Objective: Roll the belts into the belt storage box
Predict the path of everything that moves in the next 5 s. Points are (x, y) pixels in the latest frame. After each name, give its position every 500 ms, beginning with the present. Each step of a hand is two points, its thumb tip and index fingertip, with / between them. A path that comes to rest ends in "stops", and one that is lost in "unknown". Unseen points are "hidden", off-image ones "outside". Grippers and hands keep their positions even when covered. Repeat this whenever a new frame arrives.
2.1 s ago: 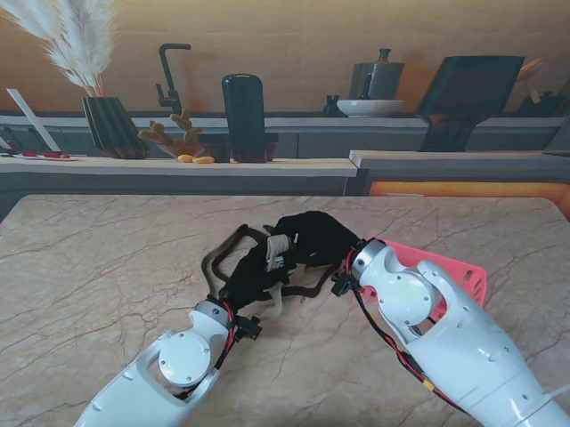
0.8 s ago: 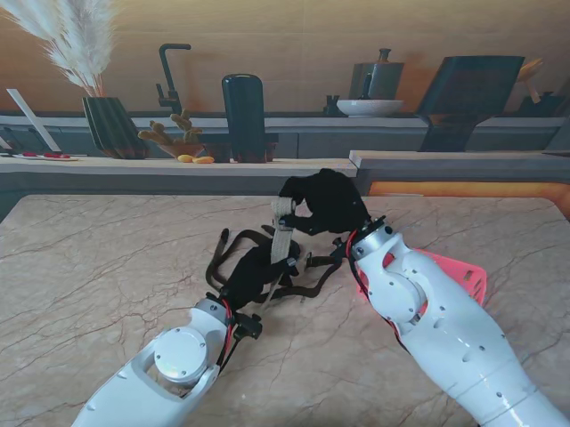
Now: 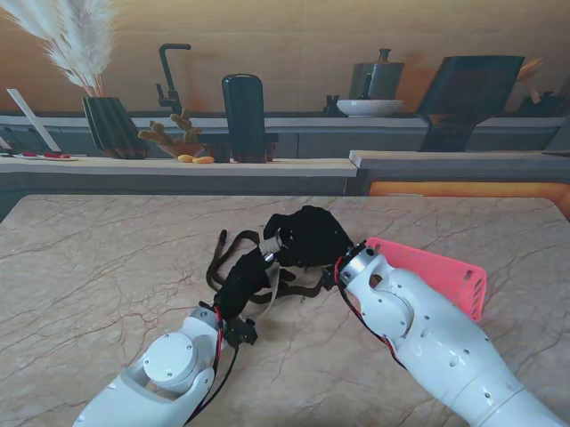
beige woven belt: (264, 265) (258, 265) (261, 261) (264, 262) (267, 263) (272, 248) (279, 229) (284, 228) (280, 254) (272, 278) (269, 282)
left hand: (269, 256)/(283, 252) (266, 256)/(272, 251) (282, 262)/(272, 242) (285, 266)/(278, 242) (289, 269)/(284, 243) (292, 263)/(290, 242) (291, 259)/(294, 242) (288, 256)/(295, 243) (289, 258)/(295, 246) (276, 252)/(288, 248) (276, 258)/(279, 247)
right hand: (277, 254)/(265, 234) (273, 270)/(256, 250) (279, 278)/(265, 253) (277, 268)/(268, 243) (276, 257)/(271, 232) (278, 236)/(279, 209) (285, 208)/(284, 181) (291, 202)/(290, 175) (288, 223)/(283, 199) (282, 248)/(269, 229) (280, 264)/(265, 244)

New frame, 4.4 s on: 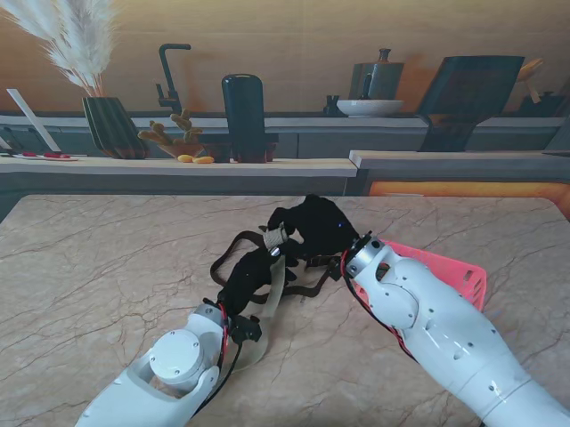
beige woven belt: (273, 278) (270, 282) (267, 286) (271, 285) (273, 288) (276, 290) (281, 275) (281, 245) (280, 249) (276, 265) (268, 274)
left hand: (276, 251)/(289, 248) (276, 257)/(280, 247) (275, 262)/(271, 246) (284, 262)/(275, 243) (290, 265)/(282, 243) (295, 268)/(289, 244) (293, 261)/(294, 244) (292, 260)/(296, 244) (292, 262)/(296, 246) (280, 258)/(287, 251) (272, 257)/(276, 251)
right hand: (282, 246)/(270, 227) (281, 262)/(266, 242) (279, 278)/(262, 256) (283, 274)/(270, 251) (284, 265)/(271, 241) (284, 256)/(273, 231) (284, 237)/(276, 212) (290, 208)/(282, 181) (283, 214)/(274, 188) (280, 243)/(265, 220) (276, 264)/(260, 242)

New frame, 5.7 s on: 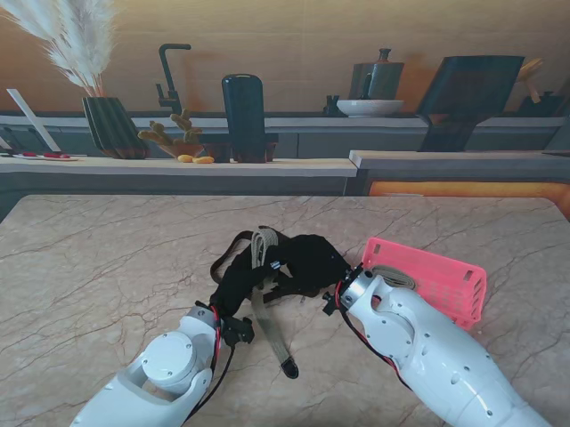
beige woven belt: (266, 278) (266, 276) (271, 277) (279, 278) (280, 279) (282, 271) (286, 258) (291, 242) (283, 250) (273, 255) (267, 257)
left hand: (277, 265)/(273, 242) (285, 267)/(277, 243) (289, 273)/(282, 246) (293, 280)/(287, 248) (297, 280)/(289, 248) (297, 273)/(290, 244) (297, 270)/(292, 240) (296, 269)/(297, 245) (292, 267)/(294, 248) (282, 265)/(281, 253) (273, 266)/(273, 252)
right hand: (274, 279)/(266, 257) (275, 282)/(265, 260) (279, 279)/(269, 248) (284, 275)/(276, 231) (288, 269)/(276, 238) (291, 258)/(281, 233) (298, 245)/(285, 220) (299, 224)/(285, 199) (292, 236)/(276, 213) (286, 257)/(262, 238) (280, 268)/(255, 250)

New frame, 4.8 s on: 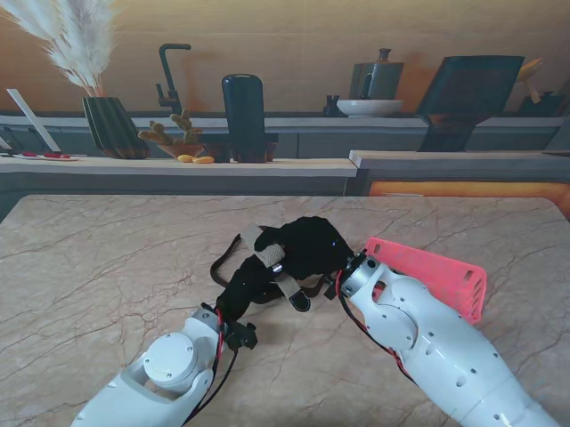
beige woven belt: (270, 258) (264, 254) (259, 251) (265, 249) (272, 251) (278, 254) (284, 260) (284, 259) (280, 255) (284, 250) (308, 231)
left hand: (278, 268)/(276, 254) (265, 262)/(267, 250) (271, 260)/(263, 243) (282, 265)/(272, 241) (289, 269)/(285, 243) (294, 273)/(294, 244) (297, 281)/(291, 247) (295, 281)/(289, 247) (292, 277)/(285, 243) (296, 272)/(284, 239) (298, 267)/(289, 235)
right hand: (283, 266)/(256, 246) (276, 271)/(252, 254) (278, 280)/(263, 258) (281, 279)/(269, 252) (290, 277)/(278, 236) (296, 274)/(284, 226) (290, 270)/(277, 233) (285, 264)/(277, 228) (277, 260)/(276, 226) (277, 254)/(287, 222) (304, 233)/(322, 201)

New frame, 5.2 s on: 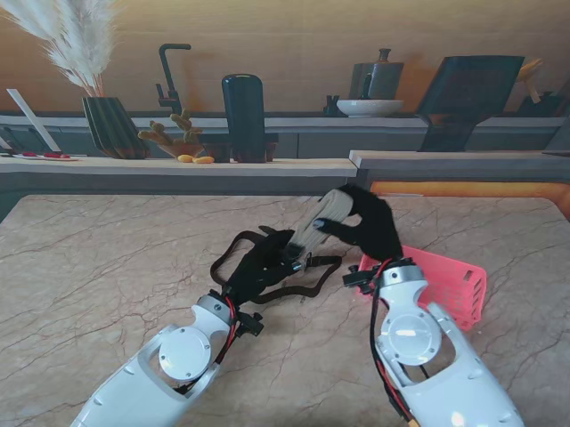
beige woven belt: (321, 222) (362, 233) (384, 244) (407, 256) (426, 267) (429, 280) (429, 286) (431, 287) stops
left hand: (297, 265)/(292, 233) (289, 264)/(292, 235) (285, 261)/(288, 233) (282, 259)/(284, 230) stops
right hand: (318, 223)/(338, 190) (351, 243)/(356, 204) (371, 253)/(379, 215) (393, 263)/(403, 227) (411, 274)/(423, 239) (416, 290)/(426, 254) (415, 296)/(425, 261) (412, 291)/(429, 263) (412, 289)/(433, 263) (411, 285)/(435, 262) (413, 281)/(437, 262)

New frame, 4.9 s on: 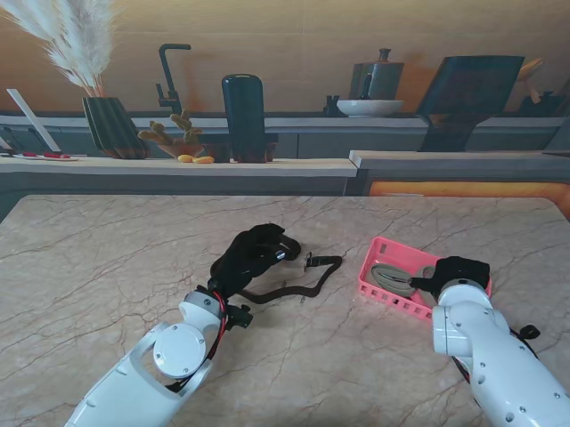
left hand: (282, 254)/(284, 230) (282, 254)/(284, 230) (280, 253)/(281, 228) (277, 251)/(279, 227) (274, 249)/(276, 225) (271, 248)/(272, 224) (268, 246)/(268, 222) (272, 250)/(273, 229) (281, 259)/(283, 240) (288, 270)/(289, 252) (294, 283)/(293, 265)
right hand: (411, 282)/(437, 263) (420, 274)/(436, 254) (412, 272)/(427, 251) (403, 269)/(417, 248) (389, 269)/(398, 246) (366, 272)/(365, 246) (344, 275)/(332, 246) (328, 276)/(317, 250) (315, 276)/(312, 257) (306, 275)/(303, 258) (297, 273)/(291, 256)

